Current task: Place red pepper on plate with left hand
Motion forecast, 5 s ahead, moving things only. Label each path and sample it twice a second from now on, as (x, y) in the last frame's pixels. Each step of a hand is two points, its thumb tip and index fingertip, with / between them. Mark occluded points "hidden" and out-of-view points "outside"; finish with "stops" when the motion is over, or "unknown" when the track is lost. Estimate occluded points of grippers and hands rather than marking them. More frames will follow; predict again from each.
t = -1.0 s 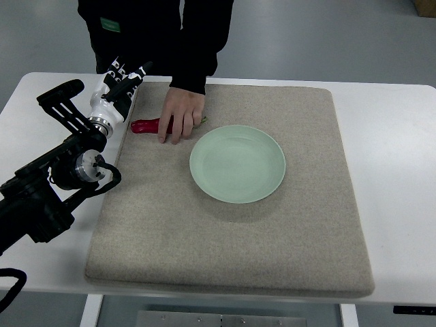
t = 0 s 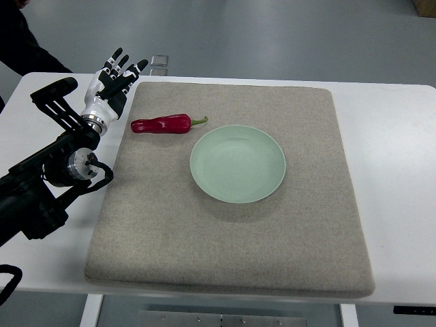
red pepper: (166, 125) (166, 125) (166, 125) (166, 125) (166, 125) (166, 125) (166, 125) (166, 125) (166, 126) (169, 124) (174, 111)
black and white robot hand: (146, 61)/(121, 48) (163, 84)/(142, 51) (176, 106)/(160, 58) (173, 123)/(171, 77) (171, 140)/(182, 96) (171, 142)/(185, 108) (174, 137)/(185, 115) (175, 136)/(185, 117) (176, 134)/(185, 118) (178, 132)/(187, 116) (184, 118)/(188, 108)

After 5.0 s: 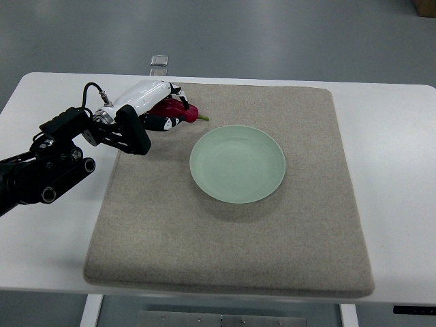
red pepper: (174, 111) (198, 106) (222, 116) (235, 135) (240, 146) (242, 147) (231, 170) (228, 176) stops
black and white robot hand: (184, 118)/(188, 108) (207, 114)/(211, 104) (230, 124)/(234, 115) (242, 144)/(248, 134) (248, 155)/(253, 146) (249, 156)/(255, 147) (247, 161)/(264, 125) (236, 124)/(239, 67) (189, 73)/(162, 24) (147, 67)/(114, 45) (141, 62)/(107, 44)

